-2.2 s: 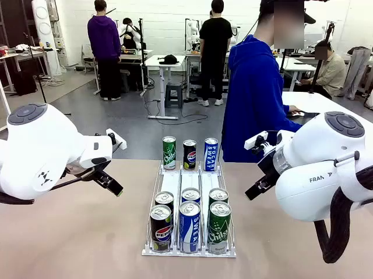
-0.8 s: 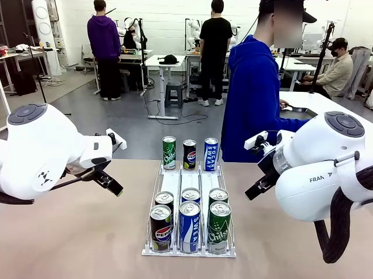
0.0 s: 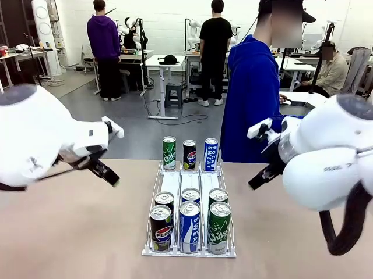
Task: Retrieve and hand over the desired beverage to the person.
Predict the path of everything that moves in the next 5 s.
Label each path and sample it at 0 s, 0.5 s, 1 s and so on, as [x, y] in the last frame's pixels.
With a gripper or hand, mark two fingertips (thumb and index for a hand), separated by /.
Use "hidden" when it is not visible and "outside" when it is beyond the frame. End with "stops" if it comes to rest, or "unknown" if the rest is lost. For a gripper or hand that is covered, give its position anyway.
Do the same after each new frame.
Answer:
black serving tray: [294, 113] [294, 114] [294, 116] [288, 118] [267, 117] [242, 116] [217, 115] [200, 115] [194, 116] [188, 118] [185, 119]
hand on the left: outside outside [308, 122]/[307, 127] [289, 123]/[289, 128] [255, 120]/[255, 125] [219, 116]/[218, 121] [182, 112]/[181, 117] [163, 111]/[160, 115] [154, 111]/[149, 113] [146, 114]/[140, 116] [141, 116]/[135, 118]
hand on the right: [287, 98]/[284, 102] [286, 98]/[284, 103] [286, 98]/[283, 103] [290, 100]/[286, 105] [281, 104]/[277, 109] [269, 107]/[264, 112] [256, 111]/[252, 115] [239, 114]/[244, 118] [237, 117]/[242, 121] [232, 117]/[237, 120] [227, 117]/[233, 119]
robot's left gripper: [114, 182]/[96, 168] [92, 129]/[70, 113] [92, 130]/[70, 115] [45, 101]/[37, 102] outside stops
robot's right gripper: [272, 171]/[252, 184] [312, 129]/[287, 145] [313, 127]/[289, 144] [360, 122]/[351, 129] outside outside outside stops

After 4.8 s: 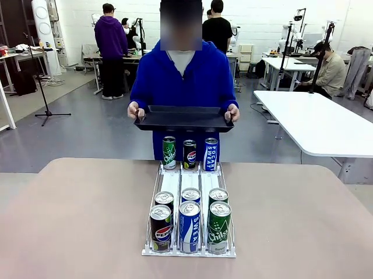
black serving tray: [184, 119] [185, 120] [191, 118] [196, 117] [196, 119] [197, 122] stops
green Chilsung Cider can: [169, 153] [169, 153] [169, 153] [169, 153] [169, 153] [169, 148] [169, 123] [169, 101] [170, 97] [170, 124] [169, 149]
hand on the left: [140, 116]/[135, 117] [141, 117]/[136, 120] [147, 115]/[142, 117] [153, 111]/[148, 116] [156, 113]/[149, 122] [178, 130]/[160, 135] [178, 107]/[161, 111] [178, 88]/[162, 91] [179, 83]/[162, 87] [177, 113]/[161, 117] [177, 138]/[163, 142]
hand on the right: [227, 117]/[233, 119] [227, 117]/[233, 119] [234, 115]/[238, 118] [238, 115]/[242, 118] [237, 118]/[241, 123] stops

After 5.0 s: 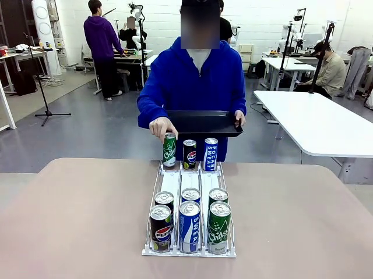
black serving tray: [198, 124] [195, 125] [192, 126] [190, 126] [191, 126] [194, 124] [195, 122] [196, 120] stops
hand on the left: [177, 138]/[163, 142] [167, 133]/[156, 137] [156, 127]/[149, 132] [150, 124]/[146, 128] [151, 123]/[147, 127] [153, 121]/[149, 125] [154, 119]/[150, 122] [155, 116]/[151, 120] stops
hand on the right: [237, 119]/[242, 124] [234, 120]/[239, 125] [231, 121]/[236, 126] [230, 122]/[234, 127] [232, 121]/[236, 127] [235, 120]/[238, 126] [236, 118]/[240, 124] [237, 117]/[240, 123] outside outside outside
robot's right gripper: outside outside outside [368, 133]/[363, 133] [287, 165]/[256, 169] [264, 180]/[226, 178] [262, 181]/[224, 179] [258, 190]/[220, 187] [243, 210]/[205, 205] [240, 211]/[204, 208] [239, 213]/[204, 211]

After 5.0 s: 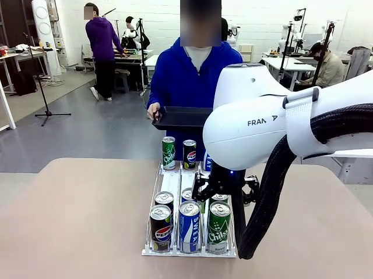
black serving tray: [197, 120] [197, 120] [197, 120] [198, 120] [199, 118] [201, 114] [199, 118] [192, 137] [185, 155] stops
green Chilsung Cider can: [219, 227] [219, 227] [220, 227] [220, 228] [228, 220] [240, 182] [243, 141] [242, 136] [241, 130] stops
green Chilsung Cider can: [217, 212] [217, 212] [217, 212] [217, 212] [218, 219] [219, 227] stops
hand on the left: [157, 116]/[153, 119] [156, 116]/[152, 119] [157, 116]/[153, 120] [157, 116]/[153, 119] [160, 111]/[155, 116] [165, 105]/[158, 111] [159, 108]/[154, 115] [144, 124]/[140, 132] [129, 139]/[126, 148] stops
hand on the right: outside outside outside outside outside outside [245, 110]/[250, 116] [245, 124]/[250, 131] [245, 139]/[250, 147] stops
robot's right gripper: [239, 213]/[204, 211] [240, 216]/[205, 214] [225, 219]/[222, 219] [223, 219]/[222, 219] [239, 219]/[216, 219] [266, 164]/[235, 161] [261, 122]/[232, 118] [259, 115]/[232, 113] stops

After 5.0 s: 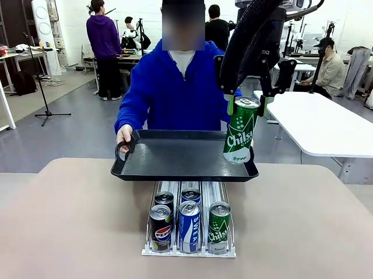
black serving tray: [185, 156] [188, 157] [188, 155] [189, 154] [189, 153] [190, 153] [191, 147] [194, 126] [196, 114] [196, 111] [193, 123]
green Chilsung Cider can: [241, 130] [231, 124] [226, 128] [222, 132] [219, 136] [219, 137] [219, 131] [218, 112] [217, 100] [214, 99] [210, 112]
hand on the left: [128, 141]/[125, 151] [131, 139]/[128, 149] [132, 137]/[129, 147] [132, 135]/[130, 145] [133, 134]/[130, 144] [134, 134]/[131, 144] [137, 129]/[134, 139] [143, 112]/[141, 121] [151, 103]/[148, 111] [157, 103]/[154, 109] [158, 116]/[153, 122]
hand on the right: [245, 140]/[251, 148] [244, 141]/[249, 151] [245, 140]/[251, 150] [246, 139]/[252, 149] [246, 139]/[252, 149] [246, 138]/[251, 149] [245, 132]/[251, 144] [244, 114]/[250, 125] [240, 104]/[246, 114] [234, 103]/[240, 112] [230, 116]/[233, 125]
robot's right gripper: [260, 116]/[232, 114] [248, 110]/[224, 109] [231, 105]/[211, 104] [230, 111]/[211, 110] [231, 123]/[212, 122] [234, 122]/[210, 121] [238, 117]/[207, 116] [254, 75]/[217, 73] [289, 96]/[249, 95] [299, 140]/[263, 136] [297, 135]/[261, 132]

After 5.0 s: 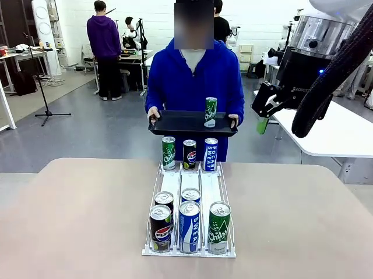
black serving tray: [193, 123] [193, 124] [194, 126] [195, 126] [195, 127] [196, 128] [195, 128] [195, 129] [194, 130] stops
black Pepsi can: [189, 155] [189, 155] [189, 155] [189, 155] [189, 155] [191, 148] [187, 114] [186, 102] [187, 127] [189, 154] [188, 155]
green Chilsung Cider can: [210, 112] [210, 113] [211, 115] [212, 115] [212, 116] [213, 117] [212, 118] [211, 118] [210, 119] stops
hand on the left: [158, 116]/[153, 122] [154, 115]/[152, 123] [156, 102]/[150, 113] [192, 115]/[184, 123] [198, 145]/[193, 150] [196, 139]/[193, 144] [193, 101]/[192, 106] [193, 90]/[189, 93] [194, 115]/[191, 121] [196, 144]/[193, 148] [185, 113]/[175, 123]
robot's right gripper: [297, 135]/[261, 132] [301, 134]/[267, 131] outside/[355, 126] outside outside stops

